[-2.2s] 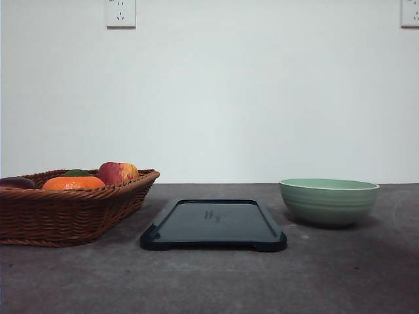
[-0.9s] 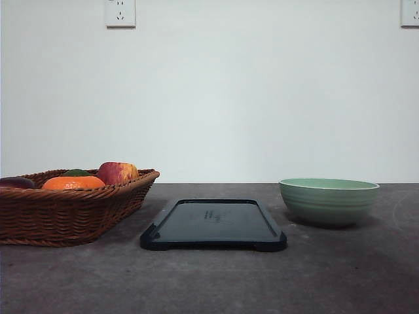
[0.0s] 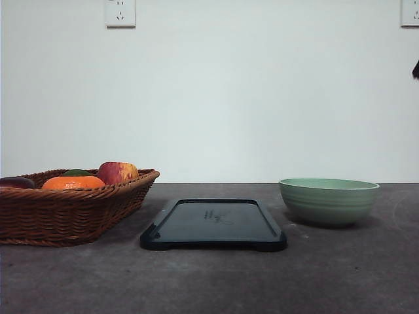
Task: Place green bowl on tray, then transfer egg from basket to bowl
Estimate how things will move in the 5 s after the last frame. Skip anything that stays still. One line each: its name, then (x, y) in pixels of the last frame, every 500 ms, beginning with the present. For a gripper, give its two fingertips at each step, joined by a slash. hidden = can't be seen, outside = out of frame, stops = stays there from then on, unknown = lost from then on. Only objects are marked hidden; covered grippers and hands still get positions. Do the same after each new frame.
green ribbed bowl: (329, 202) (329, 202) (329, 202) (329, 202) (329, 202) (329, 202) (333, 187) (300, 148) (234, 135) (208, 169) (212, 193)
robot's left gripper: outside outside outside/(13, 103) outside/(19, 99) outside/(19, 99) (2, 103)/(24, 93) stops
robot's right gripper: (416, 69)/(416, 69) (400, 116)/(401, 116) (390, 123)/(408, 129) (389, 122)/(415, 131) (370, 154)/(394, 160) (368, 194)/(378, 196) (375, 193)/(376, 193) (339, 130)/(339, 130) (254, 115)/(254, 115) (242, 170)/(242, 170) (244, 183)/(244, 183)

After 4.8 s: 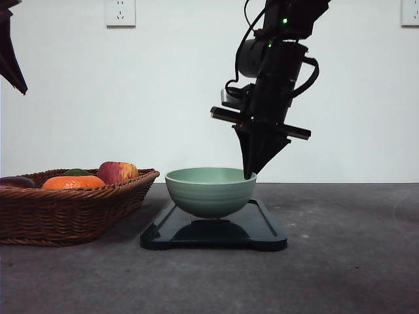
robot's left gripper: (1, 104)/(23, 94) (1, 104)/(23, 94) (1, 104)/(23, 94) (1, 103)/(23, 94) (1, 104)/(23, 94) (15, 108)/(40, 95) (48, 109)/(78, 100) (66, 163)/(91, 158) (73, 178)/(97, 174) (70, 206)/(94, 202) (73, 210)/(90, 207)
robot's right gripper: (244, 179)/(245, 179) (245, 183)/(249, 183) (244, 171)/(255, 173) (260, 118)/(271, 121) (313, 112)/(326, 116) (379, 85)/(392, 91) (381, 73)/(394, 79) (381, 73)/(394, 79) (382, 73)/(396, 80) stops

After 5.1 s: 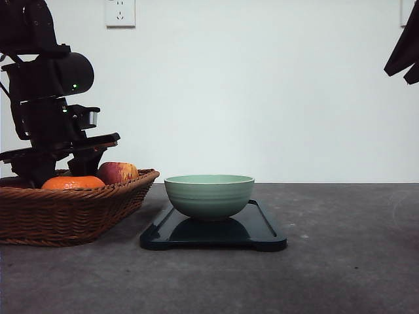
brown egg: hidden hidden (75, 91) (114, 68) (176, 79) (205, 129) (208, 169) (207, 185) hidden hidden hidden
robot's left gripper: (73, 210)/(90, 207) (75, 208)/(88, 206) (71, 140)/(84, 138) (115, 68)/(126, 63) (185, 81)/(196, 75) (212, 134)/(224, 130) (214, 174)/(226, 172) (213, 194)/(225, 193) (211, 198)/(223, 197) (210, 203)/(222, 202) (206, 205)/(225, 204)
robot's right gripper: (384, 74)/(397, 80) (384, 74)/(397, 80) (384, 74)/(398, 80) (384, 74)/(398, 80) (384, 74)/(398, 80) (386, 77)/(400, 84) (386, 78)/(400, 84) (386, 78)/(400, 84) (388, 79)/(402, 86) (391, 84)/(405, 90) (391, 84)/(405, 90)

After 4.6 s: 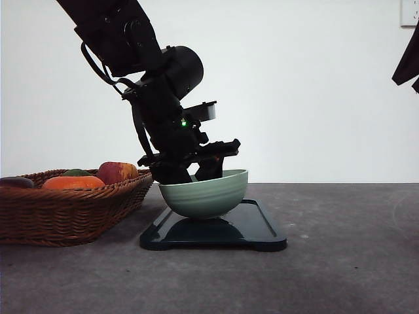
robot's left gripper: (209, 203)/(222, 203) (207, 201)/(225, 200) (204, 173)/(223, 171) (182, 115)/(202, 110) (104, 110)/(126, 101) (19, 111)/(45, 100) (26, 104)/(26, 104) (23, 104)/(23, 104) outside outside outside
robot's right gripper: (391, 84)/(405, 90) (391, 84)/(406, 90) (391, 84)/(405, 90) (391, 84)/(406, 90) (389, 81)/(403, 87) (354, 86)/(366, 93) (359, 95)/(360, 95) stops

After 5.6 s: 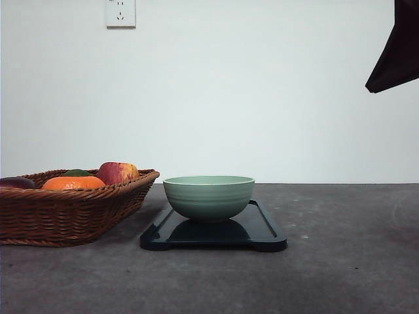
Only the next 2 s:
robot's right gripper: (364, 90)/(365, 91) outside outside stops

